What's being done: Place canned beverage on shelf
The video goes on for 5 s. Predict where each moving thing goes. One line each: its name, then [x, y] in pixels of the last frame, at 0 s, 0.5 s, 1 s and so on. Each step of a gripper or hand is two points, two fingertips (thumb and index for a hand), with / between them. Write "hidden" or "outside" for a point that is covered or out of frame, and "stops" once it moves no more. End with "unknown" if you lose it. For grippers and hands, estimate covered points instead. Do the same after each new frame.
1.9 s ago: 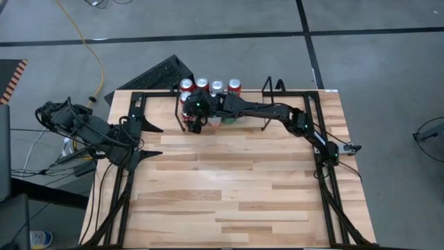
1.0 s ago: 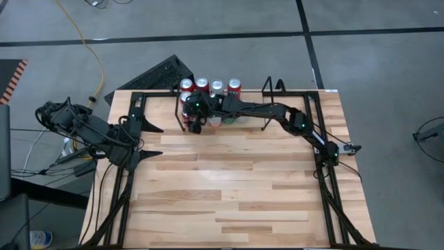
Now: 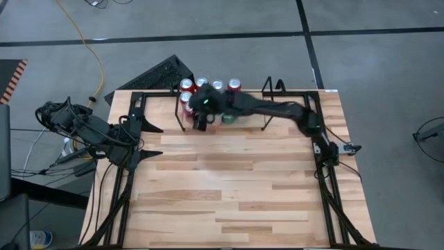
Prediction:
red Fanta can: [191, 112] [233, 81] [248, 80] [247, 84] [246, 87] stops
human hand: outside outside [282, 241]/[288, 236] [276, 236]/[284, 231] [272, 233]/[282, 227] [273, 233]/[282, 226] [273, 233]/[282, 226] [273, 232]/[282, 225] [272, 234]/[281, 226] outside outside
robot's left gripper: [164, 132]/[163, 152] [164, 132]/[163, 152] [163, 132]/[162, 152] [163, 128]/[164, 148] [163, 128]/[164, 148] [162, 127]/[164, 146] [162, 127]/[164, 146] [162, 127]/[164, 146] [162, 123]/[165, 142] [168, 125]/[171, 144] [167, 131]/[169, 151]
robot's right gripper: [187, 115]/[190, 103] [240, 69]/[248, 58] [248, 79]/[255, 70] [243, 86]/[249, 78] [242, 87]/[248, 79] [242, 90]/[248, 81] [241, 91]/[248, 81] [240, 89]/[248, 77] [237, 84]/[244, 71] [213, 116]/[214, 102] [203, 122]/[203, 122]

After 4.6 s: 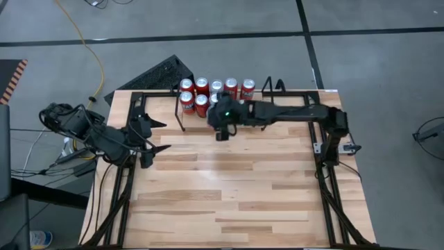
robot's left gripper: [168, 125]/[171, 145] [167, 131]/[169, 151] [167, 131]/[169, 151] [167, 131]/[169, 151] stops
robot's right gripper: [209, 120]/[209, 108] [202, 123]/[202, 122] [208, 119]/[208, 119] [212, 120]/[212, 120] [219, 121]/[219, 121] [233, 104]/[233, 104] [237, 109]/[237, 109] [239, 110]/[239, 110] [244, 110]/[244, 110] stops

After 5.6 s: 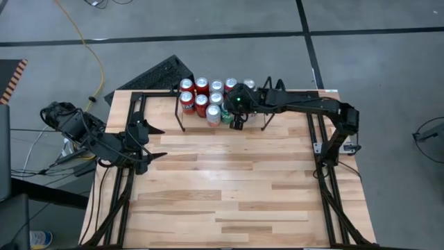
silver Diet Coke can: [250, 111] [250, 111] [250, 111] [250, 111] [250, 111] [250, 111] [250, 111] [250, 111] [251, 111] [253, 113] [258, 117]
green soda can: [228, 112] [228, 112] [228, 112] [228, 112] [229, 112] [232, 109] [234, 107] [236, 107] [237, 109] [240, 110] [243, 108]
robot's right gripper: [226, 108]/[226, 108] [232, 110]/[232, 110] [229, 109]/[229, 109] [227, 107]/[227, 107] [227, 111]/[227, 111] [236, 111]/[236, 111] [236, 112]/[236, 112] [231, 114]/[233, 107] [229, 107]/[238, 94] [230, 110]/[241, 100] [233, 115]/[243, 106]

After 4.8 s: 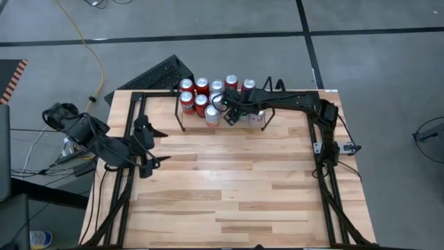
silver Diet Coke can: [257, 116] [259, 117] [259, 118] [260, 132] [257, 165] [254, 166] [253, 167] [254, 166] stops
green soda can: [243, 109] [243, 108] [245, 108] [248, 110] [241, 114] [239, 115] [246, 116] [253, 115] [254, 117] hidden hidden
robot's right gripper: [233, 113]/[243, 104] [234, 119]/[244, 109] [236, 118]/[243, 112] [241, 122]/[246, 115] [254, 129]/[255, 118] [249, 121]/[242, 115] [254, 110]/[245, 106] [261, 112]/[251, 109] [264, 115]/[251, 109] [261, 116]/[246, 108] [261, 113]/[247, 104]

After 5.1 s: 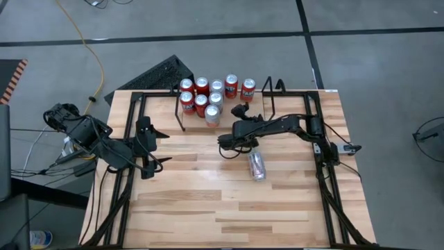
silver Diet Coke can: [257, 166] [258, 169] [262, 169] [265, 169] [270, 170] [271, 170] [266, 169] stops
green soda can: hidden [246, 150] [246, 147] [247, 148] [246, 143] [245, 128] [256, 110] [259, 111] [259, 112] [257, 111] [255, 111]
robot's left gripper: [170, 137]/[172, 157] [170, 139]/[172, 159] [166, 145]/[166, 165] [165, 140]/[167, 160] stops
robot's right gripper: [260, 113]/[247, 103] [243, 139]/[247, 122] [250, 158]/[249, 141] [253, 159]/[252, 143] [254, 154]/[253, 143] [253, 125]/[242, 120] [265, 107]/[253, 104] [269, 106]/[256, 102] [268, 107]/[255, 103] [265, 109]/[251, 104] [262, 111]/[247, 104]

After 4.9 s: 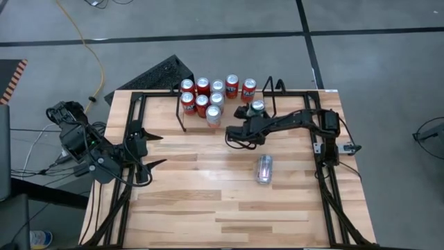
robot's right gripper: [264, 110]/[248, 104] [259, 116]/[245, 108] [253, 126]/[241, 117] [233, 154]/[244, 140] [240, 123]/[258, 114] [246, 109]/[262, 99] [245, 106]/[258, 94] [241, 112]/[253, 99] [247, 117]/[260, 106] [248, 113]/[257, 106] [254, 117]/[257, 107]

